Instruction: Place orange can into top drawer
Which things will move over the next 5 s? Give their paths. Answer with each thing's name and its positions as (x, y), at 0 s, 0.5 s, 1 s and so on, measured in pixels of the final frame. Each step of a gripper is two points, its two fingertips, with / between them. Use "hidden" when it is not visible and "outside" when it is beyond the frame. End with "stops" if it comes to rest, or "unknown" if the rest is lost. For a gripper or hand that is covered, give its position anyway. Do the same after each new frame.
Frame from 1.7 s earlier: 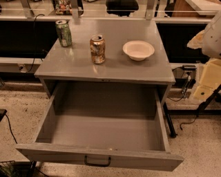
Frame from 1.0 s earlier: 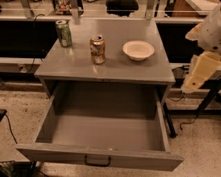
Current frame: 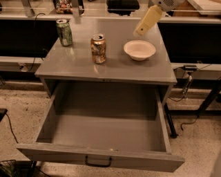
robot gripper with yellow fingers: (136, 35)/(148, 0) (135, 30)/(147, 0) (128, 32)/(139, 0) (118, 39)/(128, 4) (107, 48)/(117, 16) (102, 52)/(111, 22) (96, 54)/(105, 27) (93, 56)/(101, 31) (91, 57)/(97, 36) (90, 57)/(94, 42) (89, 52)/(93, 40)

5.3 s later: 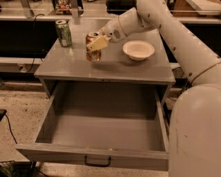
orange can: (94, 47) (100, 48) (106, 49) (106, 58) (103, 73) (101, 90) (102, 94) (101, 102) (100, 106) (101, 108) (101, 110)
robot gripper with yellow fingers: (88, 48)/(93, 36) (95, 49)/(99, 34) (101, 50)/(106, 32) (100, 59)/(105, 42) (97, 76)/(102, 58) (95, 94)/(99, 76) (96, 98)/(99, 80) (96, 106)/(98, 89) (96, 111)/(97, 94) (96, 112)/(98, 95) (97, 115)/(98, 97)

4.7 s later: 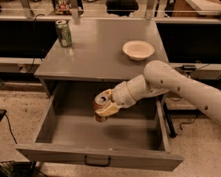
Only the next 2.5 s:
orange can: (102, 108) (101, 111) (103, 118) (116, 123) (127, 125) (134, 125)
robot gripper with yellow fingers: (97, 112)/(98, 95) (96, 116)/(97, 99) (98, 123)/(95, 101) (102, 127)/(98, 93) (106, 129)/(99, 89) (109, 130)/(100, 87)

